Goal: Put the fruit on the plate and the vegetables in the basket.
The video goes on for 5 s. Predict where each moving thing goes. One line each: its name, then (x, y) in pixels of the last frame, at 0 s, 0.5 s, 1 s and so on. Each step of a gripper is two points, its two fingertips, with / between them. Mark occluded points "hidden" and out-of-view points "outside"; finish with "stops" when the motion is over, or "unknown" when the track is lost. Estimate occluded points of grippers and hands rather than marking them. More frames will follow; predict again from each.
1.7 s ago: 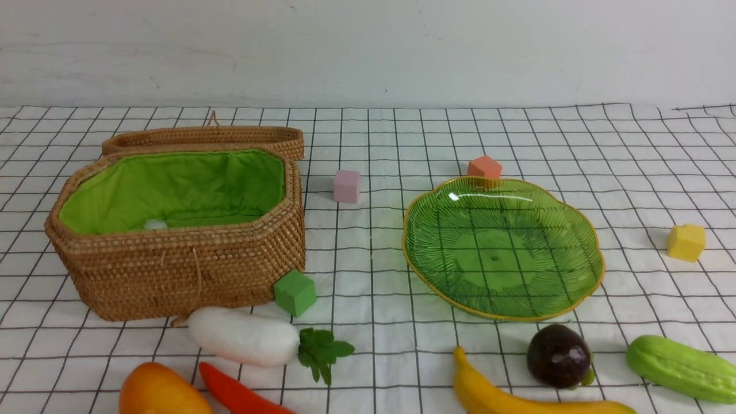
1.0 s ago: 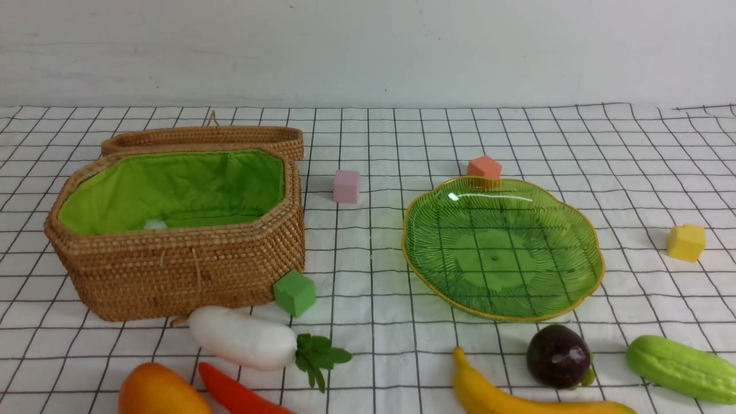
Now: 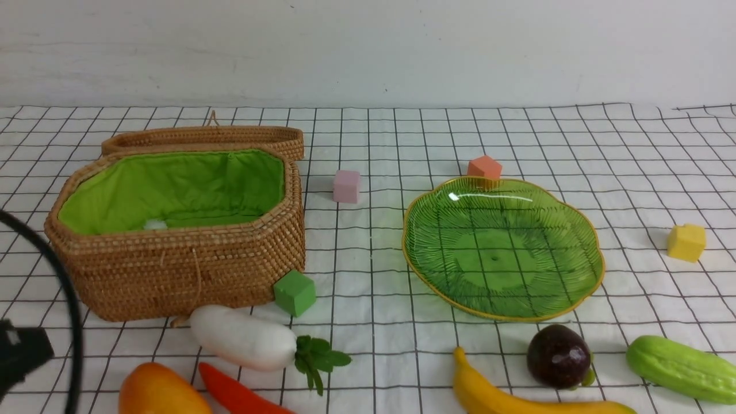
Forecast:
orange mango: (164, 398) (164, 398) (152, 405) (159, 354) (240, 193) (396, 215) (493, 217) (523, 214) (533, 218) stops
red-orange carrot: (247, 398) (247, 398) (247, 398) (247, 398) (247, 398) (247, 398) (247, 398) (247, 398) (247, 398) hidden (206, 263)
white radish with green leaves: (255, 342) (255, 342) (255, 342) (255, 342) (255, 342) (255, 342) (255, 342) (255, 342) (255, 342) (271, 329) (283, 322)
robot's left gripper: (0, 357)/(34, 339) outside/(136, 386) outside/(182, 392) (117, 388)/(176, 356) (253, 156)/(308, 134) (450, 182)/(501, 179) (421, 184)/(481, 183) (291, 84)/(368, 83) (220, 397)/(285, 365) outside (231, 400)/(269, 374)

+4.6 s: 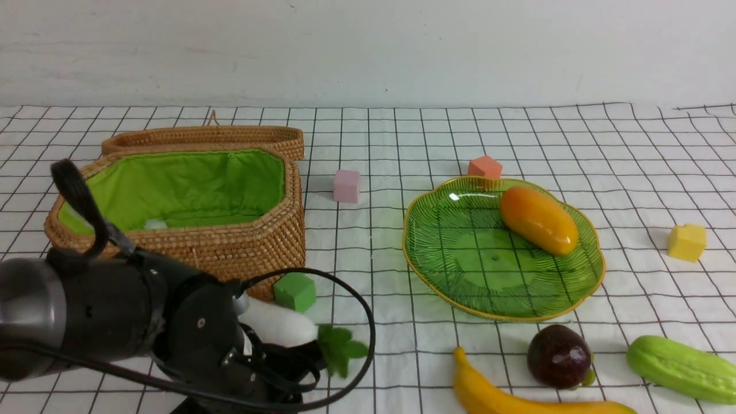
red-orange carrot: hidden (206, 263) (191, 197) (212, 225) (212, 225) (212, 225) (212, 225) (212, 225) (212, 225) hidden hidden
white radish with green leaves: (277, 324) (285, 321) (286, 321) (286, 321) (286, 321) (285, 323) (264, 349) (259, 360) (253, 374) (256, 373) (261, 376)
robot's left gripper: outside (218, 347)/(251, 315) (159, 185)/(174, 150) (160, 165)/(208, 122) (296, 266)/(313, 302) (299, 287)/(318, 338) (295, 325)/(308, 361) (298, 335)/(310, 364) (291, 328)/(314, 373) (259, 312)/(288, 367) (246, 385)/outside

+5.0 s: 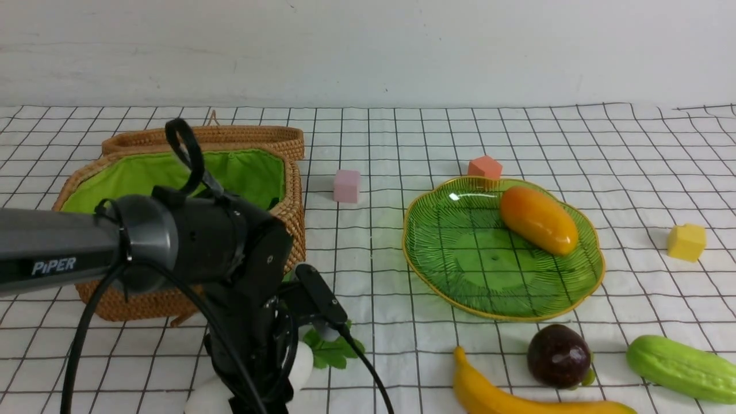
robot's left gripper: (246, 385)/outside (193, 191)/(213, 236) (135, 162)/(161, 198) (103, 125)/(150, 173) outside outside outside outside outside outside outside

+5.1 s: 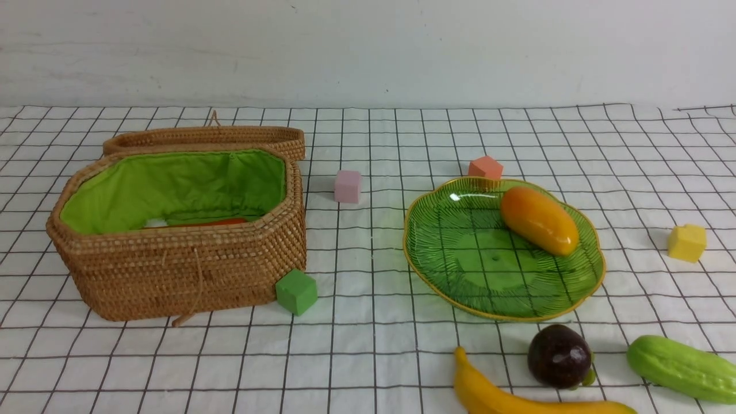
green cucumber: (685, 369) (685, 369) (685, 369) (685, 369) (641, 334) (418, 158) (287, 134) (216, 212) (212, 206) stops
dark purple mangosteen: (559, 356) (559, 356) (559, 356) (559, 356) (559, 356) (559, 356) (559, 356) (559, 356) (559, 356) (561, 356) (561, 339)
robot's right gripper: outside outside (731, 334)/outside (696, 381)/(720, 332) (676, 395)/(689, 364) (461, 171)/(482, 153) (168, 141)/(203, 122) (155, 163)/(208, 137) (388, 124)/(434, 78) (547, 334)/(604, 311) (541, 373)/(586, 354)

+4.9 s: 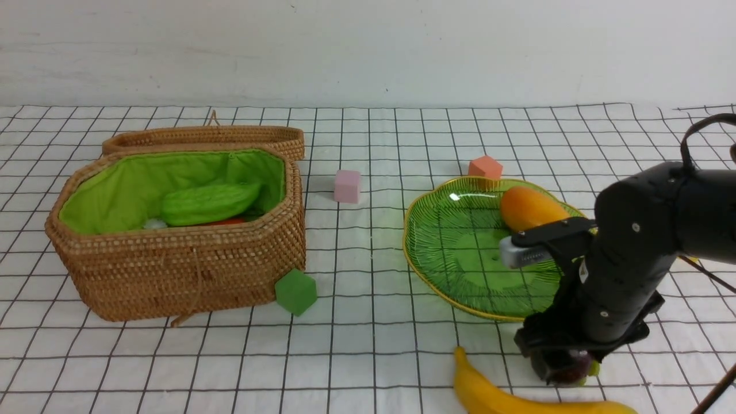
dark purple mangosteen: (563, 356) (550, 267) (499, 230) (477, 242) (483, 239) (489, 237) (489, 237) (489, 237) (489, 237) (489, 237) (474, 245)
yellow banana: (527, 401) (527, 401) (527, 401) (527, 401) (516, 386) (499, 361) (501, 369) (501, 374) (506, 332) (518, 249) (510, 239)
robot's right gripper: (540, 372)/(586, 353) (565, 334)/(614, 313) (458, 231)/(500, 221) (474, 241)/(527, 226) outside/(569, 387) outside (503, 340)/(518, 285) (521, 392)/(535, 350) (506, 325)/(523, 306) (525, 255)/(550, 255) (512, 226)/(565, 227)

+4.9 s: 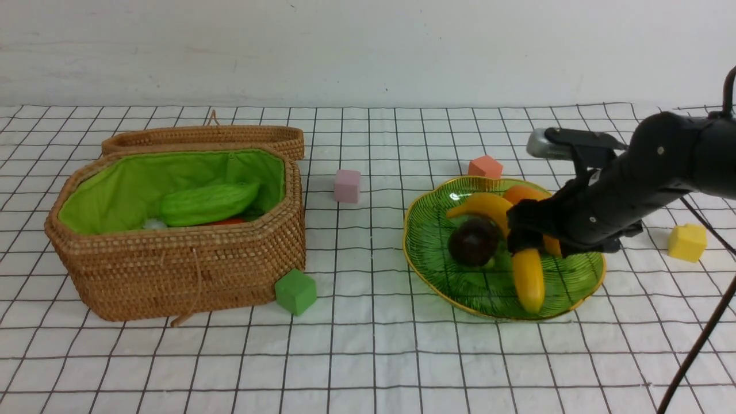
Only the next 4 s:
dark purple mangosteen: (474, 241) (477, 258) (472, 267) stops
robot's right gripper: (509, 244)/(557, 246) (639, 136)/(681, 130) outside outside outside outside stops

